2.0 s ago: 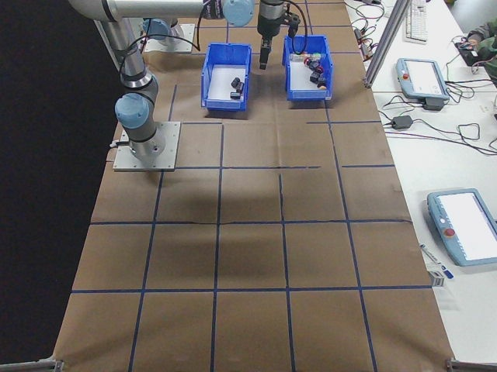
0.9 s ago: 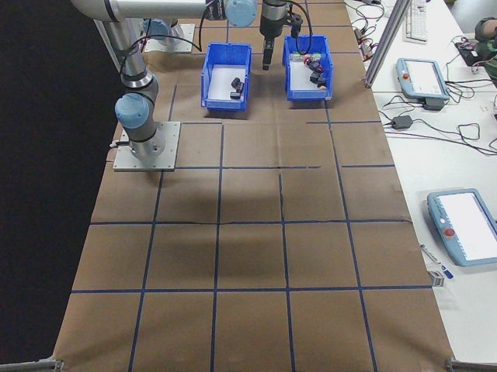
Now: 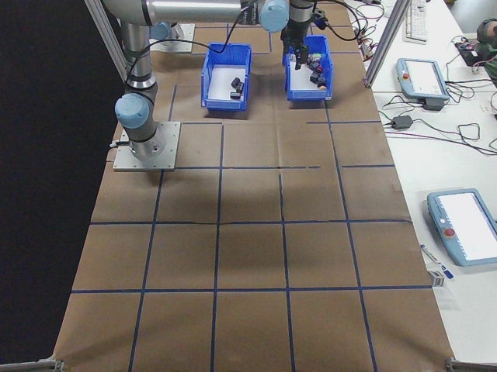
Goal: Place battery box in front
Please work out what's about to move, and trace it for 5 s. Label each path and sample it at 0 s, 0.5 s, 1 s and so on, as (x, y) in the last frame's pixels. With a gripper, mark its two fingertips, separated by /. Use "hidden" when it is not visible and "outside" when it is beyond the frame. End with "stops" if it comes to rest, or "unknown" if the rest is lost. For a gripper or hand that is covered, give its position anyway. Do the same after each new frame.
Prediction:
blue bin with black batteries: (227, 77) (227, 77) (227, 77) (227, 77) (227, 77) (227, 77) (227, 77) (227, 77) (239, 69) (254, 59) (269, 49)
blue bin with colored buttons: (308, 69) (308, 69) (308, 69) (308, 69) (308, 69) (308, 69) (309, 68) (314, 64) (320, 76) (327, 91) (333, 106)
right gripper: (298, 69)/(286, 56) (316, 47)/(297, 42) (317, 41)/(294, 39) (302, 47)/(281, 46) (299, 52)/(280, 52) (297, 58)/(282, 58) (296, 61)/(285, 61) (296, 55)/(291, 56) (300, 65)/(297, 64) (305, 78)/(302, 77) (311, 91)/(307, 90)
left gripper: outside outside outside (195, 40)/(216, 41) (195, 47)/(216, 48) (195, 56)/(215, 57) (196, 63)/(215, 64) (202, 64)/(215, 64) (215, 56)/(225, 56) (231, 45)/(237, 45) (246, 34)/(250, 34)

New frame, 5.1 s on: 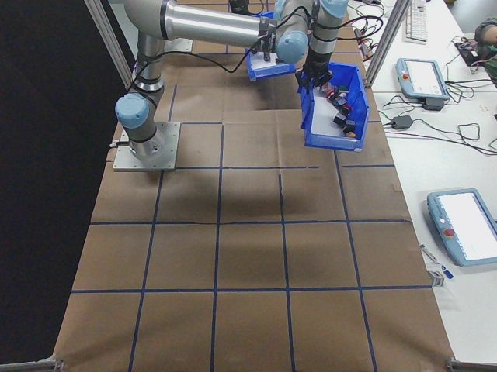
blue bin with black batteries: (270, 48) (283, 57) (295, 65) (306, 73) stops
blue bin with colored buttons: (334, 108) (310, 117) (287, 127) (263, 134) (243, 126) (238, 122) (235, 115) (237, 100) (240, 85) (239, 86) (238, 88)
right gripper: (311, 92)/(308, 91) (288, 102)/(284, 101) (264, 112)/(260, 111) (240, 119)/(236, 118) (220, 112)/(216, 111) (216, 108)/(212, 107) (213, 102)/(209, 102) (216, 89)/(212, 89) (218, 76)/(215, 75) (222, 76)/(213, 76) (228, 76)/(215, 76)
left gripper: (248, 33)/(251, 33) (259, 41)/(264, 41) (270, 49)/(277, 49) (280, 54)/(290, 54) (276, 41)/(296, 41) (272, 20)/(290, 23) (269, 4)/(285, 9) outside outside outside outside

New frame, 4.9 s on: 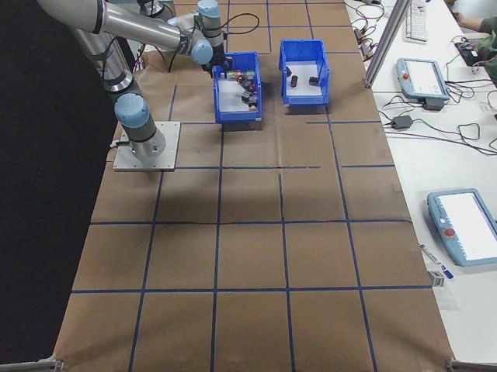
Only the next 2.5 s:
right gripper: (224, 77)/(211, 77) (242, 72)/(229, 68) (259, 67)/(247, 58) (275, 63)/(264, 50) (273, 67)/(270, 59) (273, 71)/(273, 64)

